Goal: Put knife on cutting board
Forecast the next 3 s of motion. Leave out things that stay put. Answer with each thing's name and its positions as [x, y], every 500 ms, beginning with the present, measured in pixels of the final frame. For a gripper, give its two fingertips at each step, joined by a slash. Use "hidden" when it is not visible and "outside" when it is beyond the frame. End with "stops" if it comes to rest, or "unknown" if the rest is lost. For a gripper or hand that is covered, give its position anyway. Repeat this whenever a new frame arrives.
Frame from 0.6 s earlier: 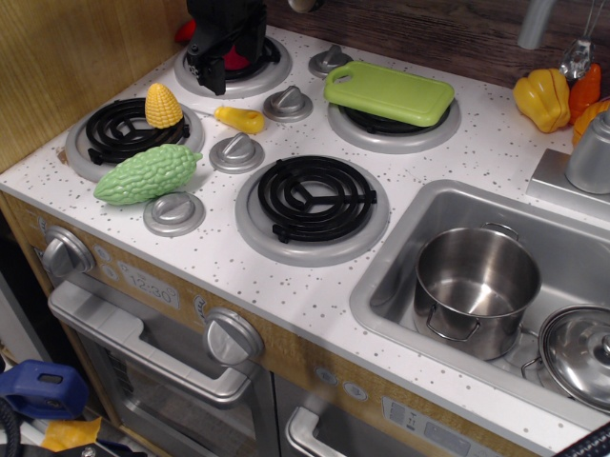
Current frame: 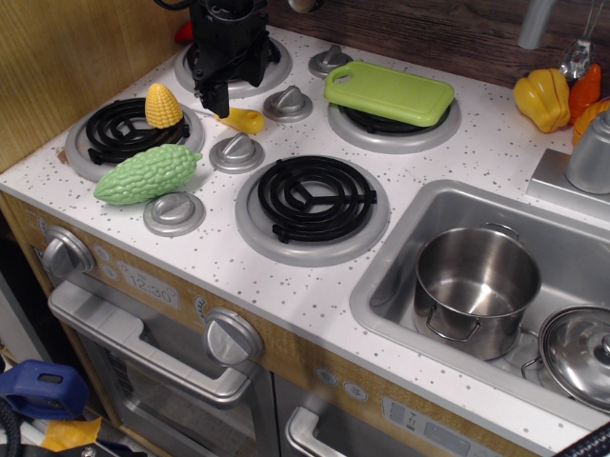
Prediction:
toy knife with yellow handle: [221, 113] [221, 113] [221, 113] [226, 109] [235, 102] [272, 77] [318, 70]
black robot gripper: [222, 116]/[255, 85] [223, 123]/[255, 92] [224, 129]/[255, 100] [233, 128]/[257, 104] [247, 122]/[262, 107] [285, 99]/[300, 83] [333, 95]/[347, 78]

